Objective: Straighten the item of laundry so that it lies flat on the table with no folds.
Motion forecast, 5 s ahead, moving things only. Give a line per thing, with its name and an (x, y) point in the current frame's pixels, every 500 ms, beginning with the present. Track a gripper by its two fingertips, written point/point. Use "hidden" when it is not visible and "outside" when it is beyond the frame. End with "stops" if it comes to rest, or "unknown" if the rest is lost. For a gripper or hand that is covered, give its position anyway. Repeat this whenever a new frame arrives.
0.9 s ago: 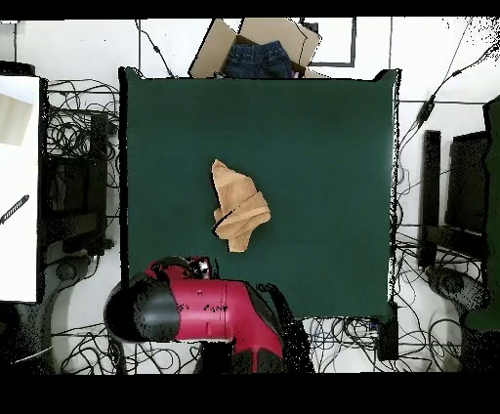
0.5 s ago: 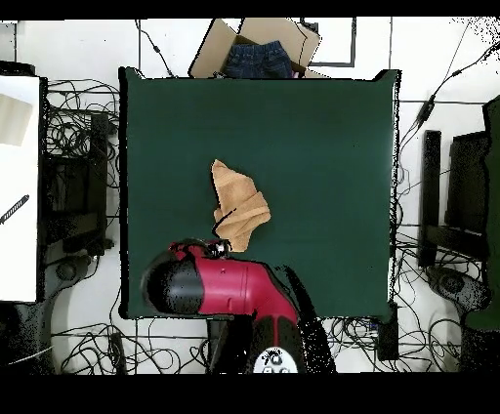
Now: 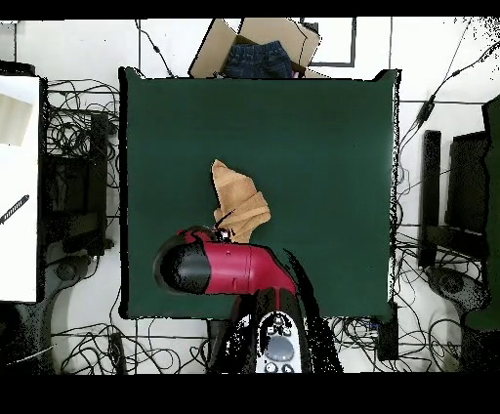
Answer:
gripper: (205, 231)/(222, 229) (201, 224)/(217, 222) (203, 226)/(218, 224) (215, 223)/(230, 221) (221, 220)/(236, 219) (217, 218)/(233, 217) (231, 209)/(246, 209) (240, 201)/(255, 201) (242, 188)/(257, 188) (244, 173)/(260, 172) (235, 166)/(251, 165)

